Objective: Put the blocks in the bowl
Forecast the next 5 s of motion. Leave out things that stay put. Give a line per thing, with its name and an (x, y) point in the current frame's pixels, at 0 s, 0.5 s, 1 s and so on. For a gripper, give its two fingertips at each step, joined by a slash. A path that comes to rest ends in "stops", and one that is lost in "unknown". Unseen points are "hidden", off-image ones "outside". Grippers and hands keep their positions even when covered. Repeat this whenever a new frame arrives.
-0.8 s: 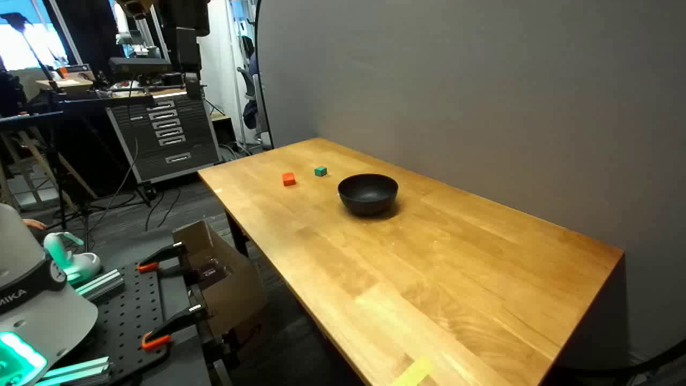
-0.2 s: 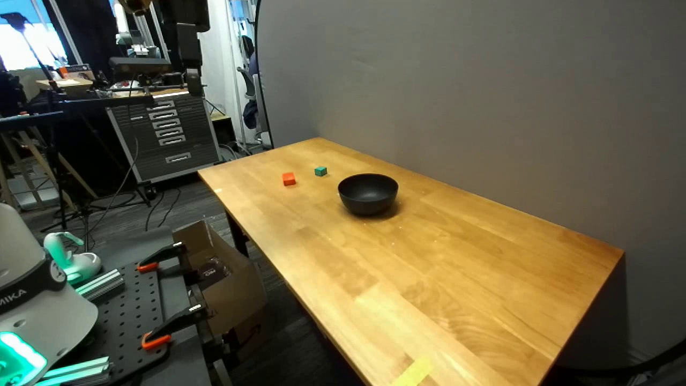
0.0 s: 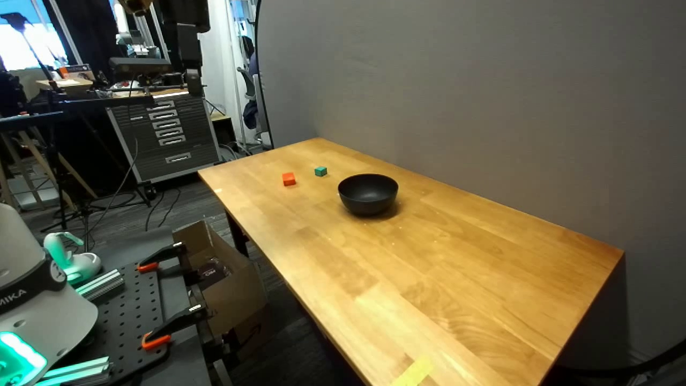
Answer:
red block: (288, 179) (288, 179) (288, 179) (288, 179) (288, 179) (288, 179) (290, 178) (308, 166) (345, 177) (373, 197) (373, 200)
gripper: (197, 93)/(198, 97) (241, 132)/(236, 129) (272, 158)/(263, 152) (299, 167)/(290, 161) (303, 176)/(296, 167) (300, 181)/(294, 173) (297, 184)/(294, 179) (313, 172)/(311, 170) (348, 153)/(346, 153) (350, 162)/(345, 160) (323, 158)/(315, 150)

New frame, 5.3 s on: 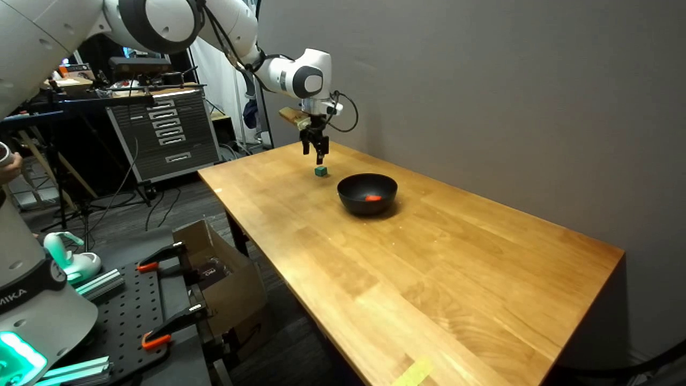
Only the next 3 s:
green block: (320, 172) (320, 172) (331, 169) (344, 166) (357, 163) (365, 186) (368, 195)
gripper: (319, 163)/(307, 154) (323, 174)/(305, 167) (327, 173)/(308, 170) (335, 172)/(326, 173) (365, 164)/(356, 166) (376, 161)/(363, 163) (360, 149)/(343, 149)

